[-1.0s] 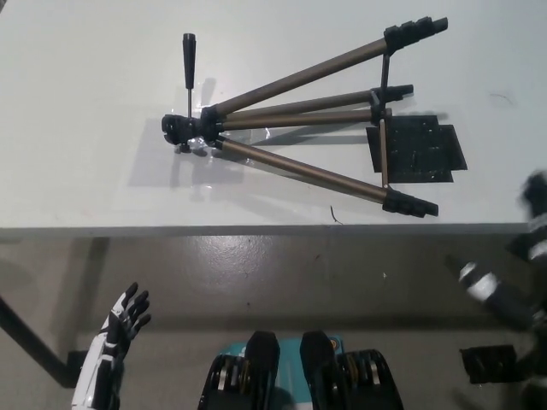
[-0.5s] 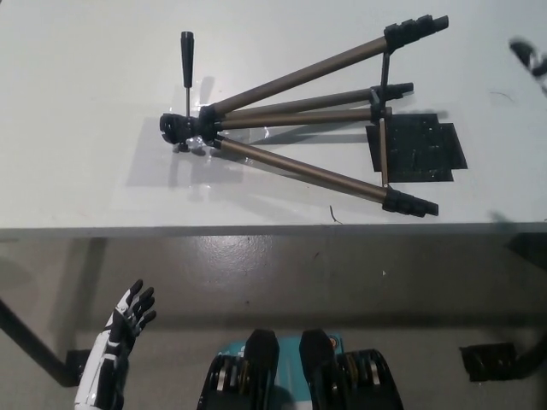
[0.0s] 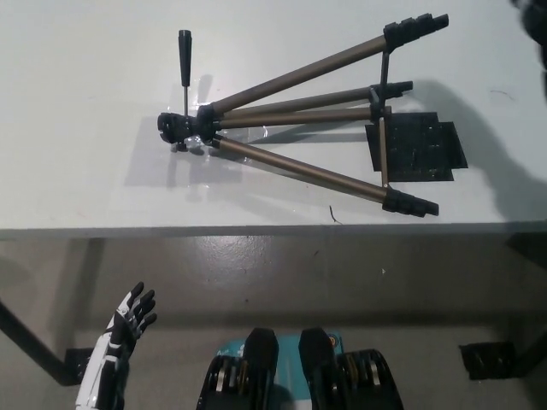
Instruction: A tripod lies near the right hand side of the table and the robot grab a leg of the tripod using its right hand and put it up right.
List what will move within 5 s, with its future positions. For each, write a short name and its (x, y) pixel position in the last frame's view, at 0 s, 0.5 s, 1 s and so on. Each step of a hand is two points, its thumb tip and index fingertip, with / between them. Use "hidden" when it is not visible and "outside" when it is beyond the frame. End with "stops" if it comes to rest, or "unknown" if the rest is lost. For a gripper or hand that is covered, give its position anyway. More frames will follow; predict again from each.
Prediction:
bronze and black tripod: (311, 116) (311, 116) (311, 116) (314, 116) (317, 94) (323, 65) (356, 20) (355, 4) (328, 51) (327, 55) (320, 53)
left robot hand: (117, 313)/(141, 284) (121, 320)/(144, 291) (121, 331)/(144, 302) (120, 330)/(144, 302) (121, 333)/(145, 304) (124, 334)/(148, 305) (125, 336)/(150, 308) (127, 339)/(151, 311) (126, 343)/(150, 314) stops
right robot hand: (483, 0)/(504, 0) (344, 46)/(323, 0) (346, 89)/(312, 19) (349, 85)/(323, 28) (355, 52)/(344, 41) (378, 35)/(372, 24) (416, 5)/(416, 3) (421, 0)/(428, 0) (367, 44)/(364, 34) (367, 55)/(365, 45) (346, 101)/(393, 46)

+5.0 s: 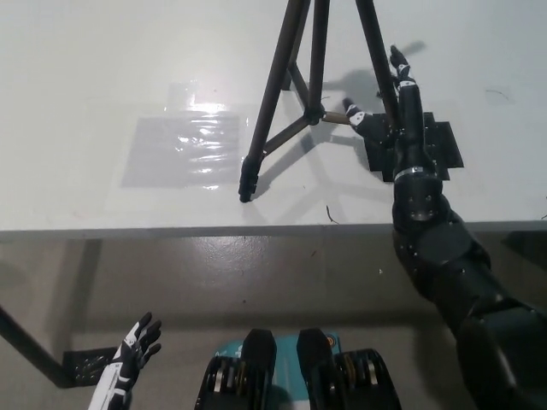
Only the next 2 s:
right robot hand: (346, 101)/(393, 47) (341, 102)/(393, 28) (372, 111)/(434, 23) (391, 208)/(454, 114) (353, 351)/(416, 242)

